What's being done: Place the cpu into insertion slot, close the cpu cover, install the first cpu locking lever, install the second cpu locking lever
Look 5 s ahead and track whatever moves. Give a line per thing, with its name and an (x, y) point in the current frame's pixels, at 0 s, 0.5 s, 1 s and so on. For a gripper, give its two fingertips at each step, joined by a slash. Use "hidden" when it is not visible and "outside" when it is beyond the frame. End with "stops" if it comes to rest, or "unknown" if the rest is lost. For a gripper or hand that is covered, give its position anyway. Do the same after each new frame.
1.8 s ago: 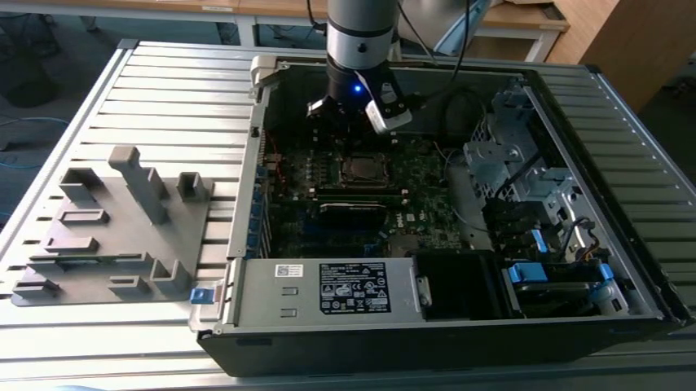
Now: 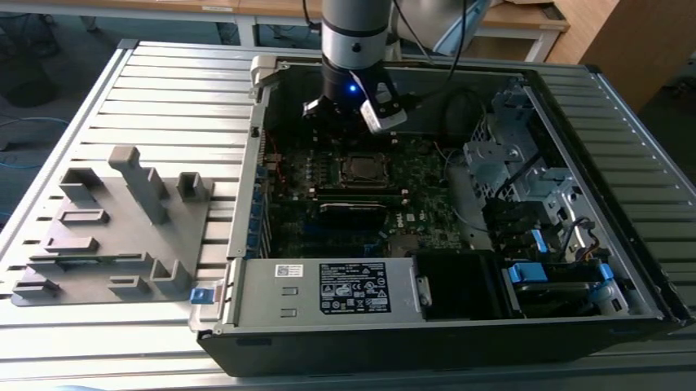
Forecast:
gripper: (347, 156)/(347, 156) (343, 156)/(343, 156) (339, 156)/(338, 156) (335, 156)/(334, 156) (332, 156)/(332, 156) (332, 155)/(331, 155) (332, 154)/(331, 154) (330, 152)/(330, 152) (329, 148)/(328, 148) (327, 147)/(327, 147) (324, 144)/(324, 144)

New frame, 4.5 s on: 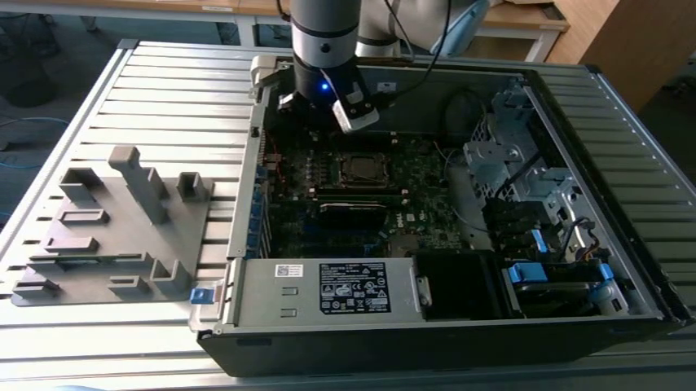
metal cpu locking lever: (327, 144) (327, 144) (328, 144) (329, 144) (329, 143) (330, 143) (335, 142) (342, 140) (347, 141) (350, 142) (354, 143)
gripper: (327, 147)/(327, 147) (324, 144)/(324, 144) (324, 142)/(323, 142) (323, 138)/(323, 138) (324, 138)/(323, 138) (327, 137)/(326, 137) (332, 137)/(331, 137) (338, 137)/(338, 137) (343, 137)/(343, 137) stops

